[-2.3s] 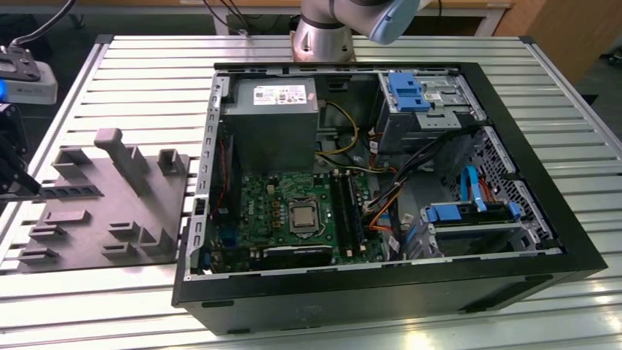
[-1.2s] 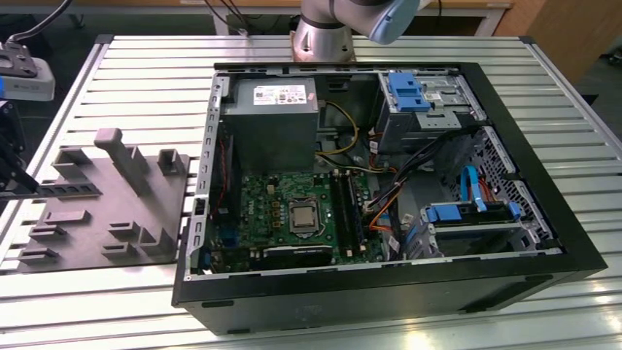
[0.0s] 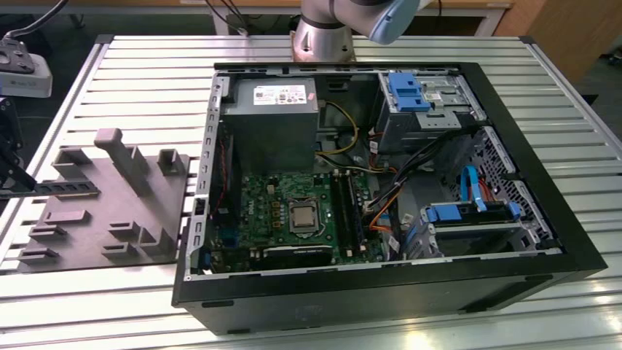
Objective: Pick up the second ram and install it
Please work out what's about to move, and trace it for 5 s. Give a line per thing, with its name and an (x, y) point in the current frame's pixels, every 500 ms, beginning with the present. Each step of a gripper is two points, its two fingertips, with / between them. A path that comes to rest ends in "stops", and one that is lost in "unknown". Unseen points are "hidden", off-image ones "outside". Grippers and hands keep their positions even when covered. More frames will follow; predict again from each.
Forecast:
RAM stick: (50, 190) (48, 189) (47, 188) (47, 187) (46, 186) (45, 185) (44, 184) (43, 183) stops
gripper: (23, 186)/(22, 188) (22, 186)/(21, 187) (21, 185)/(21, 186) (20, 184)/(20, 185) (20, 183)/(19, 185) (19, 182)/(18, 184) (17, 181)/(17, 183) (16, 180)/(16, 182) stops

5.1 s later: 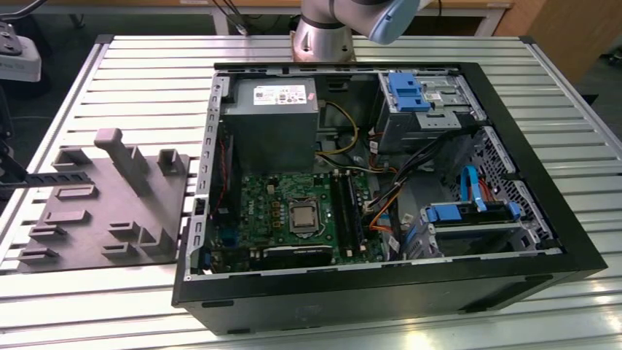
RAM stick: (40, 180) (38, 178) (37, 177) (36, 176) (35, 174) (34, 172) (33, 171) (32, 170) stops
gripper: (13, 177)/(13, 178) (12, 176)/(11, 177) (11, 174)/(10, 175) (9, 172)/(9, 174) (8, 171)/(8, 172) (7, 169)/(7, 171) (6, 168)/(6, 170) (6, 167)/(5, 169) (4, 166)/(4, 167) stops

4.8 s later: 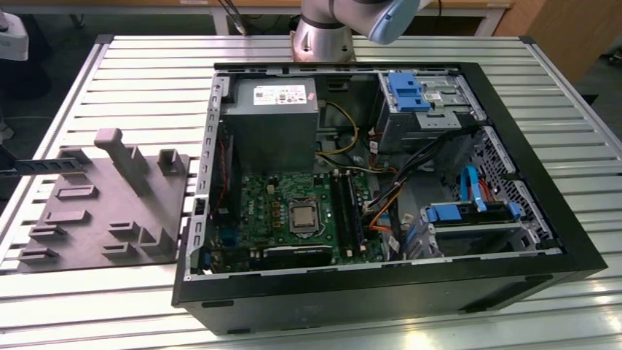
RAM stick: (29, 167) (28, 166) (27, 164) (26, 163) (25, 162) (24, 161) (23, 160) stops
gripper: (3, 164)/(2, 165) (1, 163)/(0, 164) outside outside outside outside outside stops

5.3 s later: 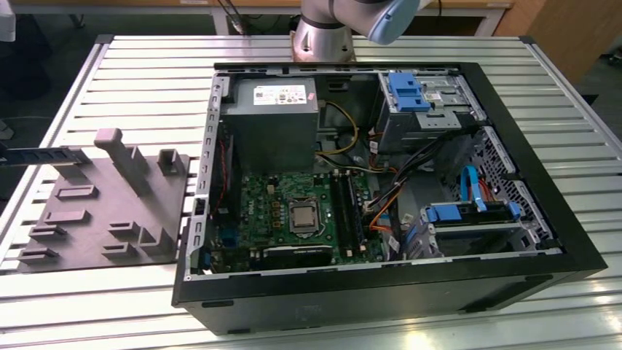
RAM stick: (20, 157) (19, 156) (18, 155) (17, 154) (16, 153) (15, 151) (14, 150) (13, 149) (12, 148) stops

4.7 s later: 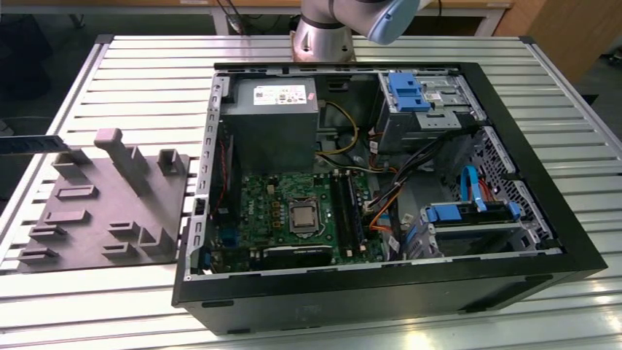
RAM stick: (11, 145) (9, 143) (8, 141) (7, 139) (6, 138) (6, 138) (8, 138) (11, 138) (15, 138) (19, 138) (23, 138)

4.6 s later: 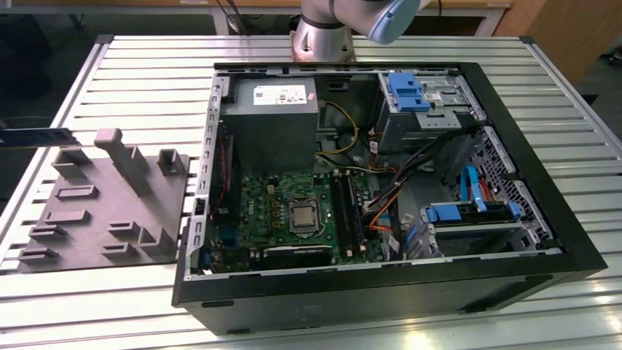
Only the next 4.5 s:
RAM stick: (19, 138) (24, 138) (27, 138) (31, 138) (35, 138) (39, 138) (43, 138) (46, 138) (51, 138) (55, 137)
gripper: outside outside outside outside (4, 132)/(3, 134) (8, 132)/(7, 134) (12, 132)/(11, 133) (17, 132)/(16, 133) (22, 132)/(21, 133) (27, 132)/(26, 133)

